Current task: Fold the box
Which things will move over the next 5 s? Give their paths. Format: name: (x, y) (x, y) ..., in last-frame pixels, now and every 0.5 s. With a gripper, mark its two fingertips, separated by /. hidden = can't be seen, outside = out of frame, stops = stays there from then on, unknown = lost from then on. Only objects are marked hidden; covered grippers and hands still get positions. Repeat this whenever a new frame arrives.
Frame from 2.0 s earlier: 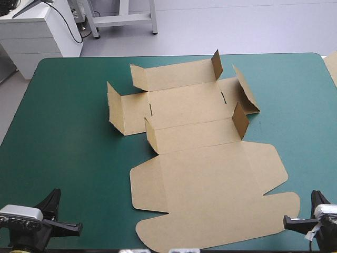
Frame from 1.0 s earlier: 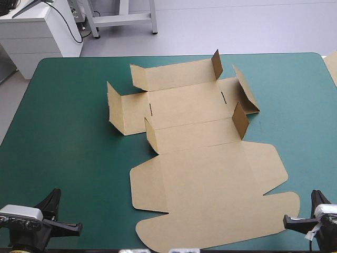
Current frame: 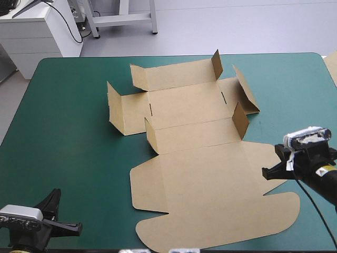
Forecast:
brown cardboard box: (202, 155) (202, 155) (202, 155) (202, 155) (202, 154) (203, 151) (204, 149) (198, 157) (198, 160) stops
right gripper: (276, 147)/(280, 144) (260, 121)/(263, 119) (240, 115)/(248, 109) (237, 116)/(247, 111) (236, 113)/(245, 109) (235, 109)/(241, 105) (233, 104)/(236, 102) (209, 105)/(210, 102) (199, 107)/(199, 103) (199, 99)/(205, 92) (217, 82)/(228, 77)

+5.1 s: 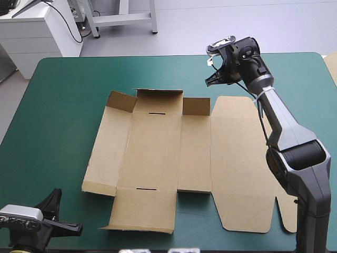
brown cardboard box: (199, 161) (199, 161) (199, 161) (199, 161) (199, 161) (199, 161) (199, 161) (200, 161) (195, 161) (179, 162) (163, 163)
left gripper: (56, 189)/(61, 190) (54, 182)/(58, 183) (51, 158)/(56, 158) (49, 137)/(52, 139) (70, 138)/(70, 142) (97, 143)/(83, 149) (112, 149)/(97, 155) (117, 153)/(105, 158) (117, 147)/(114, 149) (127, 124)/(125, 127) (137, 101)/(135, 104)
right gripper: (221, 79)/(232, 74) (237, 100)/(248, 96) (265, 134)/(278, 131) (292, 157)/(307, 154) (308, 177)/(323, 174) (315, 182)/(329, 179) (315, 182)/(330, 179) (316, 182)/(330, 179) (316, 182)/(330, 180) (314, 183)/(329, 181) (313, 183)/(327, 182)

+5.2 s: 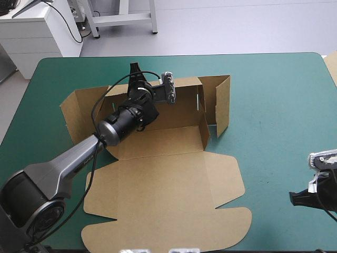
brown cardboard box: (158, 163) (160, 168) (162, 173) (163, 175) (163, 175) (163, 175) (161, 174) (156, 173) stops
left gripper: (140, 93)/(138, 97) (140, 99)/(140, 103) (141, 105)/(141, 108) (141, 107)/(141, 111) (141, 107)/(141, 111) (141, 107)/(141, 111) (141, 106)/(141, 110) (139, 103)/(139, 107) stops
right gripper: (312, 183)/(327, 182) (299, 168)/(314, 167) (285, 153)/(300, 152) (257, 115)/(272, 113) (237, 89)/(249, 86) (236, 96)/(246, 95) (231, 105)/(241, 105) (229, 107)/(238, 107) (225, 116)/(233, 115) (221, 130)/(227, 126) (223, 133)/(227, 126)

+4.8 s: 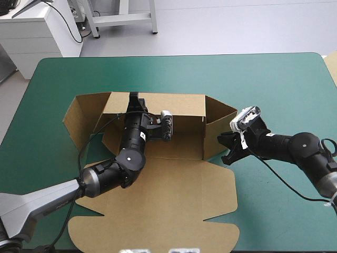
brown cardboard box: (153, 172) (153, 172) (153, 172) (152, 173) (152, 174) (151, 174) (151, 174) (158, 171) (162, 170) (164, 168) (168, 166)
left gripper: (138, 102)/(138, 106) (138, 102)/(138, 106) (138, 102)/(138, 106) (138, 102)/(138, 106) (138, 102)/(138, 106) (138, 102)/(138, 106) (138, 102)/(138, 106) (138, 102)/(138, 106) (138, 102)/(138, 106) (136, 101)/(137, 112) (152, 121)/(151, 138)
right gripper: (218, 139)/(223, 134) (231, 121)/(236, 111) (236, 100)/(245, 97) (224, 120)/(232, 117) (216, 136)/(220, 128) (207, 141)/(219, 127) (192, 142)/(210, 129) (192, 125)/(212, 117) (200, 118)/(210, 115) (204, 116)/(209, 115) (205, 115)/(210, 113)

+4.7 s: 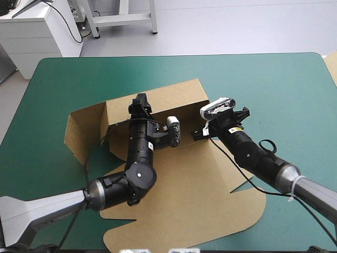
brown cardboard box: (165, 167) (170, 165) (171, 163) (172, 163) (171, 162) (171, 158) (173, 153) (181, 163) (188, 177) stops
left gripper: (135, 101)/(136, 116) (165, 138)/(163, 155) (120, 116)/(124, 133) (78, 101)/(84, 114) (56, 108)/(57, 112) (54, 118)/(54, 122) (55, 118)/(55, 122) (58, 117)/(59, 121) (62, 116)/(63, 121) stops
right gripper: (204, 116)/(209, 114) (206, 114)/(211, 112) (207, 114)/(212, 112) (207, 113)/(212, 112) (207, 111)/(212, 109) (209, 101)/(213, 100) (214, 87)/(219, 86) (220, 93)/(225, 92) (223, 109)/(228, 108) (217, 113)/(231, 112) (212, 120)/(240, 117)

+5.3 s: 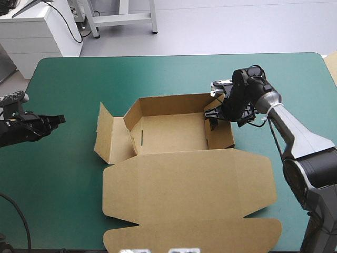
brown cardboard box: (186, 178) (187, 177) (191, 175) (187, 158) (187, 154) (201, 150) (206, 149) (210, 149) (211, 150) (209, 150) (214, 145)
left gripper: (64, 117)/(64, 121) (64, 117)/(64, 121) (63, 118)/(64, 122) (68, 116)/(69, 120) (92, 121)/(93, 125) (127, 115)/(127, 119) (130, 112)/(130, 117) (134, 109)/(134, 113) (146, 110)/(146, 115) (149, 107)/(149, 112) (157, 99)/(157, 103)
right gripper: (212, 129)/(240, 125) (222, 128)/(228, 126) (225, 120)/(230, 118) (241, 103)/(246, 102) (243, 101)/(248, 99) (241, 98)/(246, 97) (244, 97)/(248, 96) (245, 96)/(250, 95) (244, 96)/(249, 95) (236, 93)/(246, 90) (230, 83)/(255, 76)

